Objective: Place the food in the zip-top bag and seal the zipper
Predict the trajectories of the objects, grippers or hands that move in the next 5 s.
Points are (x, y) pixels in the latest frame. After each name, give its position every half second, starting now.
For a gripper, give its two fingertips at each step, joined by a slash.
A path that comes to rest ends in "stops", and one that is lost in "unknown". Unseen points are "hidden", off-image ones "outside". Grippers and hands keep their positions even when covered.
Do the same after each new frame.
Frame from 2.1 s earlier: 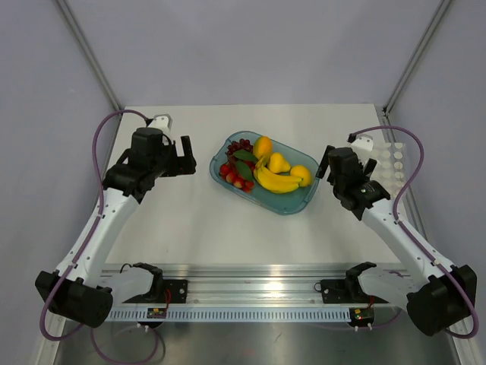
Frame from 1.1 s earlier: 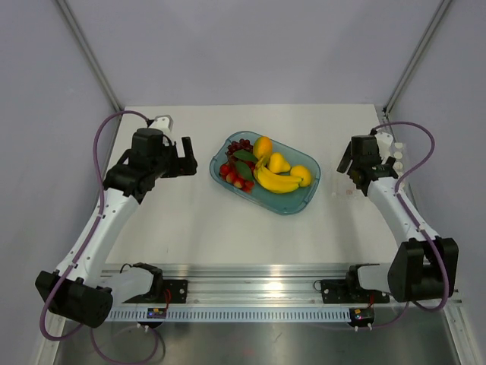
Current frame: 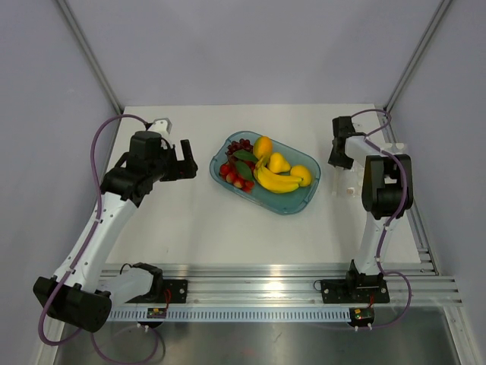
clear zip-top bag with white dots: (370, 170) (371, 170) (371, 171) (358, 172) (324, 168) (309, 172) (304, 173) (304, 175) (303, 177) (311, 178) (310, 177)
robot's left gripper: (169, 169)/(196, 167) (171, 169)/(198, 167) (171, 169)/(198, 167) (201, 168)/(225, 168) (257, 169)/(277, 172) (267, 165)/(279, 164) (278, 166)/(283, 165) (281, 166)/(285, 165) (286, 166)/(286, 166) (282, 172)/(282, 172) (285, 171)/(292, 168)
robot's right gripper: (336, 166)/(346, 169) (338, 166)/(355, 170) (346, 168)/(346, 168) (347, 155)/(347, 155) (301, 166)/(301, 166) (288, 170)/(288, 170) (288, 170)/(288, 170) (287, 171)/(287, 171) (287, 172)/(287, 172) (297, 174)/(297, 174) (295, 170)/(295, 170)

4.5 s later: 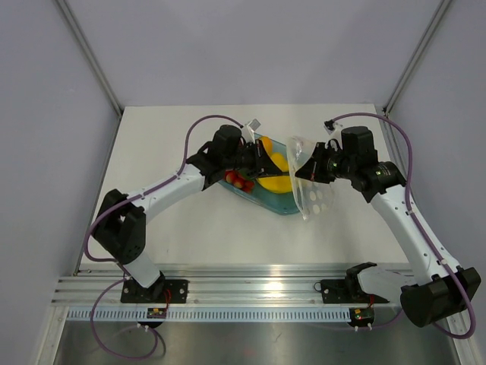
clear zip-top bag with white dots: (311, 178) (310, 177) (309, 177) (314, 179) (330, 185) (323, 188) (324, 189) (322, 189) (321, 188) stops
yellow banana bunch: (275, 179) (275, 179) (275, 179) (275, 179) (275, 179) (275, 179) (275, 179) (275, 178) (272, 171) (267, 163) (266, 162)
robot's left gripper: (281, 173)/(282, 173) (286, 170)/(292, 168) (291, 172)/(291, 172) (283, 176)/(283, 176) (299, 181)/(299, 181) (270, 167)/(285, 170) (250, 148)/(267, 153) (255, 160)/(265, 164) (254, 160)/(255, 160) (239, 132)/(240, 132) (239, 133)/(240, 134)
robot's right gripper: (297, 174)/(297, 174) (295, 170)/(295, 170) (295, 173)/(295, 173) (321, 176)/(321, 176) (325, 167)/(325, 167) (330, 182)/(330, 182) (329, 182)/(329, 182) (326, 182)/(326, 182) (323, 180)/(323, 180) (318, 179)/(318, 179) (316, 176)/(316, 176)

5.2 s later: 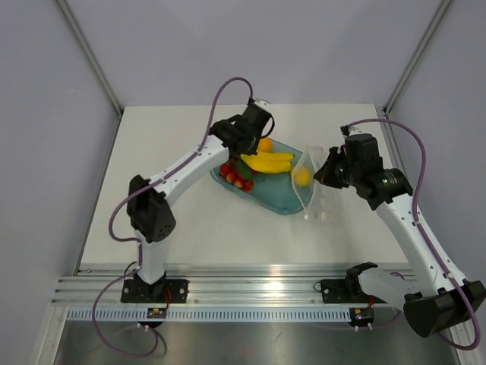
clear zip-top bag with white dots: (318, 185) (318, 184) (319, 184) (320, 187) (320, 188) (320, 189) (319, 190) (319, 191) (319, 192) stops
yellow banana bunch: (266, 161) (271, 176) (273, 182) stops
robot's left gripper: (246, 147)/(246, 147) (242, 157)/(261, 164) (248, 152)/(269, 159) (260, 161)/(273, 168) (261, 155)/(271, 160) (261, 156)/(270, 161) (260, 158)/(270, 163) (262, 164)/(270, 168) (262, 163)/(269, 167) (264, 151)/(276, 158) (268, 156)/(277, 161)
robot's right gripper: (316, 176)/(316, 176) (316, 176)/(316, 176) (317, 176)/(317, 176) (318, 178)/(318, 178) (319, 179)/(319, 179) (319, 180)/(319, 180) (319, 181)/(319, 181) (319, 182)/(319, 182) (319, 185)/(319, 185) (320, 187)/(320, 187) (322, 188)/(322, 188)

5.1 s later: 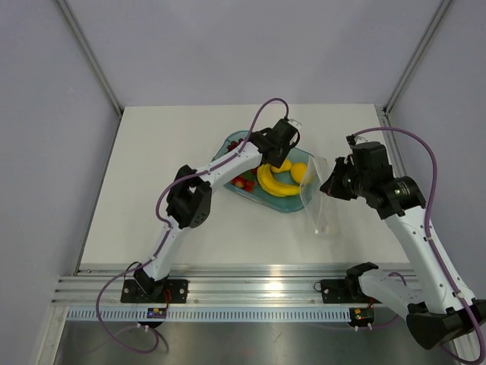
clear zip-top bag with white dots: (320, 196) (320, 196) (317, 194) (312, 191) (309, 190) (306, 188) (301, 191) stops
yellow banana bunch: (275, 182) (276, 180) (265, 142) (275, 161) (279, 170) (283, 176) (283, 178) (285, 182) (289, 186) (289, 191) (287, 193)
robot's left gripper: (269, 157)/(276, 162) (267, 159)/(270, 161) (240, 114)/(243, 115) (253, 129)/(256, 131) (257, 135)/(259, 138) (262, 142)/(264, 145) (264, 144)/(267, 146) (270, 150)/(272, 152) (273, 157)/(276, 159) (273, 160)/(276, 162) (271, 163)/(274, 165)
robot's right gripper: (322, 188)/(322, 188) (322, 188)/(322, 188) (314, 184)/(314, 184) (305, 177)/(305, 177) (299, 173)/(299, 173) (288, 173)/(288, 173) (280, 171)/(280, 171) (277, 169)/(277, 169) (275, 171)/(275, 171) (275, 172)/(275, 172) (278, 167)/(278, 167)

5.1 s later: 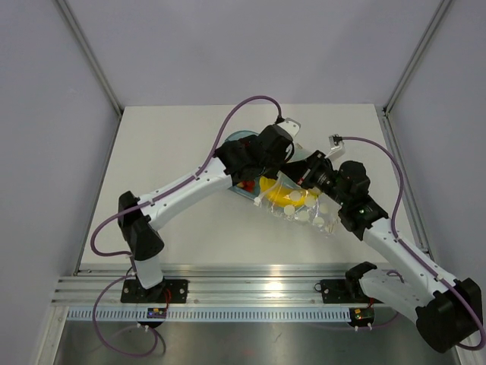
clear zip-top bag with white dots: (300, 192) (293, 185) (291, 184) (286, 183) (286, 185) (287, 187) (299, 189) (321, 189) (328, 192) (329, 196) (328, 199)
yellow banana bunch: (286, 193) (287, 190) (287, 190) (286, 187) (286, 192) (287, 194) (300, 196) (323, 198) (330, 201) (330, 205) (328, 207)
robot's left gripper: (271, 165)/(274, 166) (272, 162)/(275, 163) (269, 160)/(278, 163) (261, 145)/(276, 149) (235, 159)/(251, 158) (250, 170)/(263, 169) (262, 177)/(262, 177) (283, 162)/(283, 162) (285, 162)/(300, 165) (281, 182)/(294, 183) (290, 186)/(299, 187)
robot's right gripper: (280, 166)/(280, 166) (276, 160)/(276, 160) (278, 157)/(278, 157) (276, 150)/(276, 150) (282, 153)/(282, 153) (284, 156)/(284, 156) (287, 160)/(287, 160) (321, 155)/(321, 155) (336, 171)/(336, 171) stops

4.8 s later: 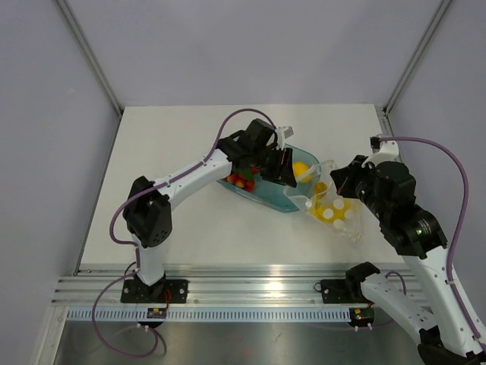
clear zip-top bag with white dots: (330, 199) (326, 198) (325, 191) (327, 190) (322, 191) (325, 193) stops
robot's left gripper: (287, 184)/(296, 185) (295, 188)/(295, 188) (319, 172)/(319, 172) (314, 174)/(315, 174) (284, 161)/(301, 165) (276, 159)/(294, 158) (280, 151)/(297, 156) (275, 158)/(296, 153) (283, 178)/(303, 171) (288, 175)/(308, 167) (292, 177)/(311, 169)
robot's right gripper: (333, 172)/(333, 172) (334, 172)/(334, 172) (339, 184)/(339, 184) (346, 187)/(346, 187) stops

